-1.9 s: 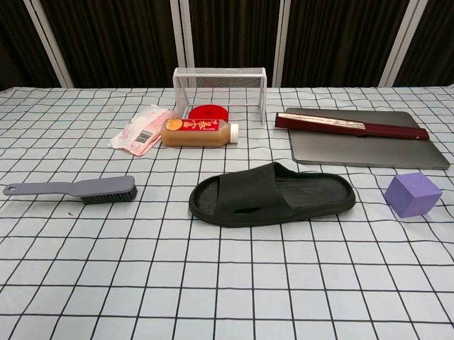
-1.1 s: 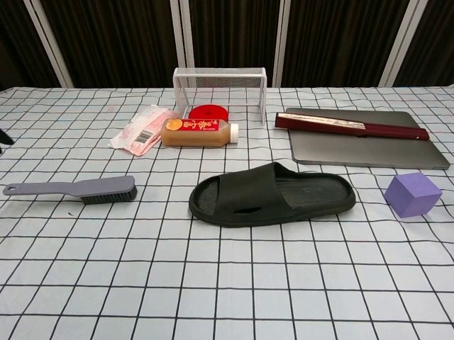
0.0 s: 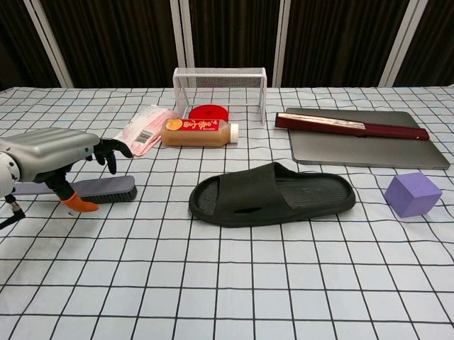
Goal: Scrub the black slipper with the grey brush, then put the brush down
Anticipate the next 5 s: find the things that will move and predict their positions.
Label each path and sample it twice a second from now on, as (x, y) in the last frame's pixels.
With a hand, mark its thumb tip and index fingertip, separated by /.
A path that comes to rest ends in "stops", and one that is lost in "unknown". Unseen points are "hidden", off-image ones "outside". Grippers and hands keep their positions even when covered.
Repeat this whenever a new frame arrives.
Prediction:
grey brush: (77, 190) (75, 191) (79, 191) (77, 196) (74, 194) (79, 195) (102, 174) (130, 160) (160, 164) (188, 169) (196, 176)
left robot hand: (97, 208)/(132, 157) (99, 212)/(128, 172) (99, 212)/(121, 184) (99, 209)/(114, 185) (102, 204)/(113, 180) (110, 199)/(120, 175) (139, 173)/(149, 149) (172, 155)/(178, 133) (203, 157)/(204, 137) (231, 161)/(220, 146) (240, 166)/(222, 156)
right robot hand: outside outside outside outside outside outside (453, 244)/(414, 166) (406, 261)/(348, 192) (324, 262)/(258, 208) (272, 249)/(214, 208) (259, 252)/(208, 217)

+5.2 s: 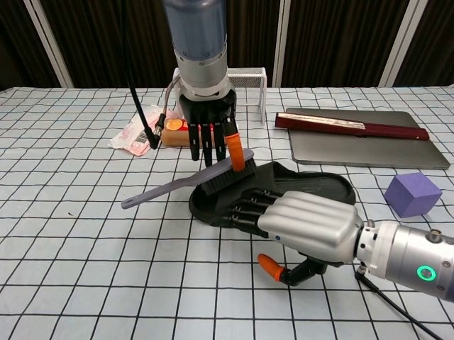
grey brush: (194, 179) (208, 187) (178, 186) (181, 191) (211, 201) (191, 195) (147, 186) (80, 187) (42, 213) (43, 223) (42, 226)
black slipper: (272, 195) (272, 195) (272, 195) (275, 193) (281, 191) (286, 189) (289, 185) stops
left robot hand: (239, 170)/(221, 160) (254, 175)/(234, 167) (225, 176)/(207, 165) (227, 180)/(210, 167) (255, 187)/(237, 173) (231, 176)/(216, 167) (192, 171)/(185, 158) (133, 180)/(151, 161) (85, 213)/(110, 197) (86, 226)/(108, 216) (92, 229)/(149, 190)
right robot hand: (259, 256)/(210, 223) (259, 263)/(210, 229) (258, 269)/(208, 235) (260, 269)/(212, 236) (266, 267)/(218, 235) (272, 261)/(224, 228) (305, 228)/(258, 191) (397, 165)/(350, 118) (434, 177)/(385, 127) (432, 185)/(385, 137) (444, 177)/(401, 128)

